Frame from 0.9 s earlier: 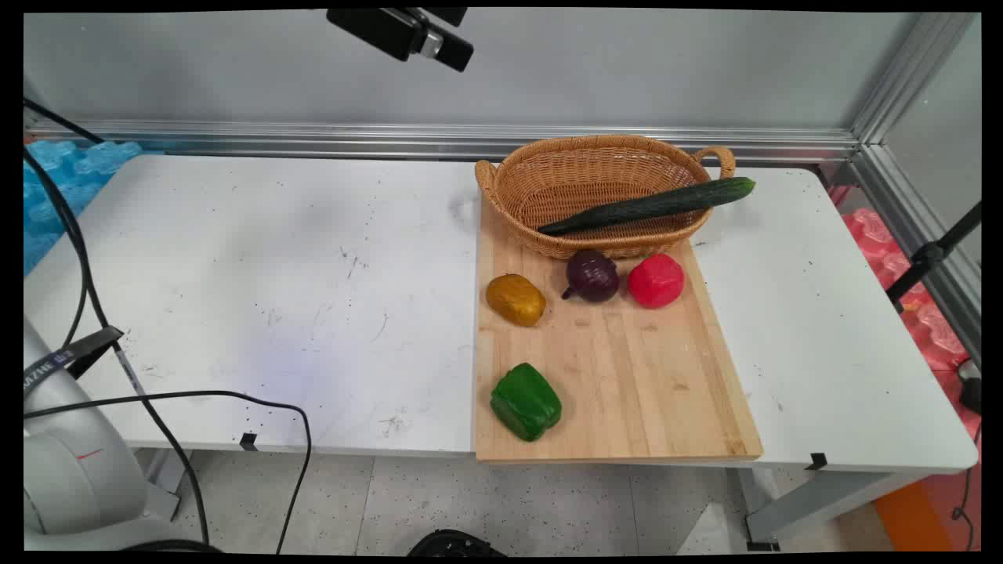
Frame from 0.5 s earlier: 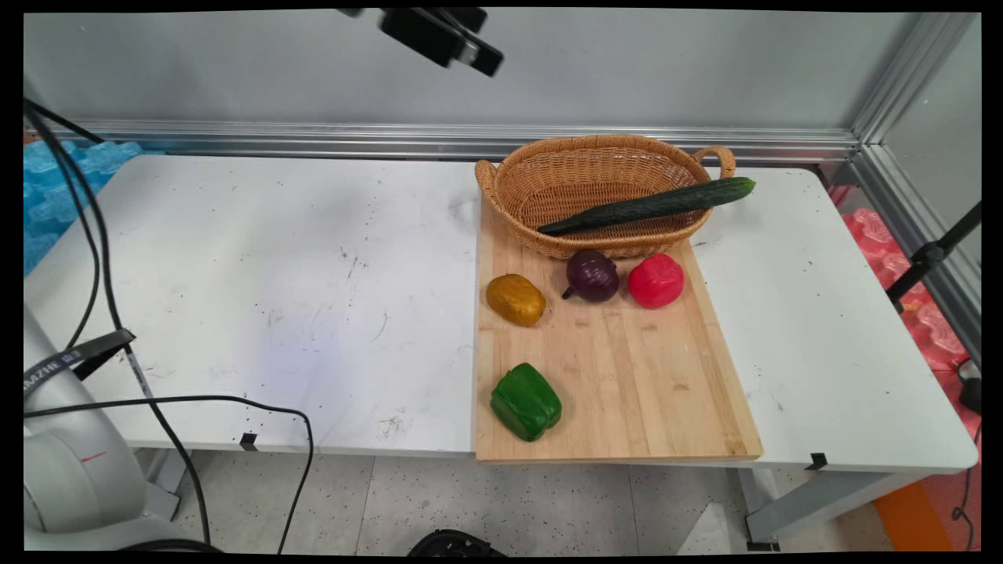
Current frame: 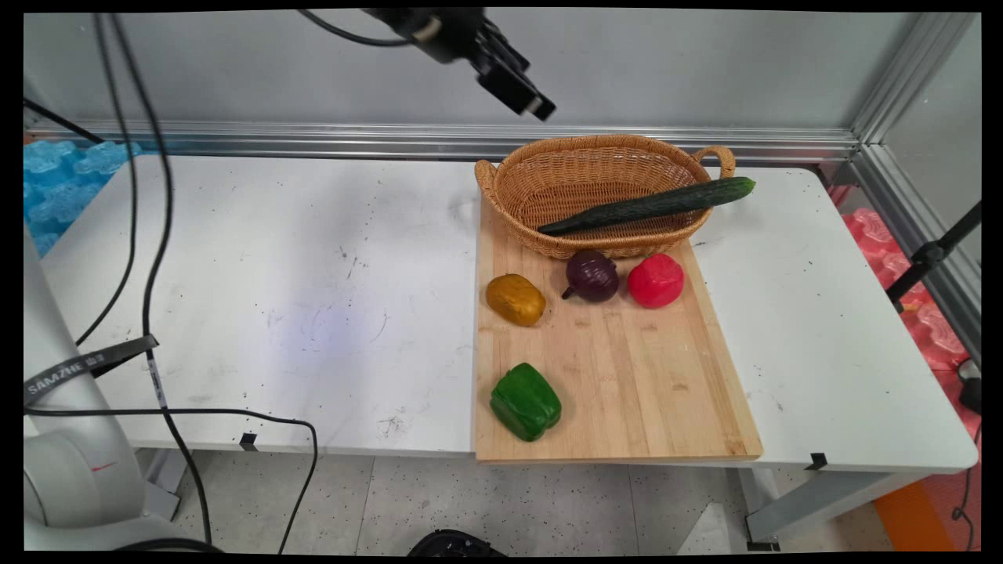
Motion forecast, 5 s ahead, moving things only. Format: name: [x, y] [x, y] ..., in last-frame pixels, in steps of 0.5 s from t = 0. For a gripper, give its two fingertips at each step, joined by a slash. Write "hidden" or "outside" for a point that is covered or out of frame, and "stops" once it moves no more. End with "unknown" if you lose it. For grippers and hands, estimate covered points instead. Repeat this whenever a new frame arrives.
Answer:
green cucumber: [652, 204] [652, 204] [652, 204] [652, 203] [654, 199] [656, 195] [666, 171] [683, 145] [690, 154] [675, 218] [654, 286]
robot gripper: [549, 113]/[525, 69] [585, 153]/[564, 112] [612, 192]/[598, 152] [626, 213]/[617, 176] [631, 212]/[623, 180] [636, 210]/[629, 185] [645, 191]/[639, 167] [657, 171]/[650, 144] [659, 183]/[651, 153] [639, 244]/[634, 212] [619, 308]/[617, 277]

